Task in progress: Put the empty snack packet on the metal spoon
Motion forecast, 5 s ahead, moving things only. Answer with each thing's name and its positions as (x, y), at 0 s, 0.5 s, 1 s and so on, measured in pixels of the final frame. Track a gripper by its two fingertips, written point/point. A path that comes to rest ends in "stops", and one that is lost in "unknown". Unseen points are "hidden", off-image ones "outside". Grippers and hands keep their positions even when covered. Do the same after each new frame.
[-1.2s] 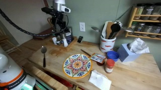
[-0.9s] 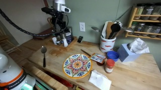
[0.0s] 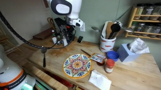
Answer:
gripper: (70, 43)/(66, 37) (76, 56)/(76, 48) (80, 61)/(81, 52) (82, 59)/(83, 51) (88, 59)/(90, 50) (91, 61)/(93, 52) (92, 60)/(93, 55) (93, 58)/(93, 58) (91, 58)/(91, 58) (78, 58)/(78, 58) (66, 57)/(66, 57)

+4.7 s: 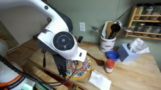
empty snack packet: hidden hidden hidden (48, 50) (45, 50) (42, 51) (40, 50) (41, 51) (43, 52) stops
gripper: (74, 58)/(74, 58) (61, 56)/(61, 56) (57, 55)/(57, 55) (52, 52)/(52, 52) (47, 51)/(47, 51) (45, 51)/(45, 51) (42, 51)/(42, 51) (44, 49)/(43, 49) (51, 50)/(45, 49) (57, 46)/(48, 43) (58, 38)/(50, 35)

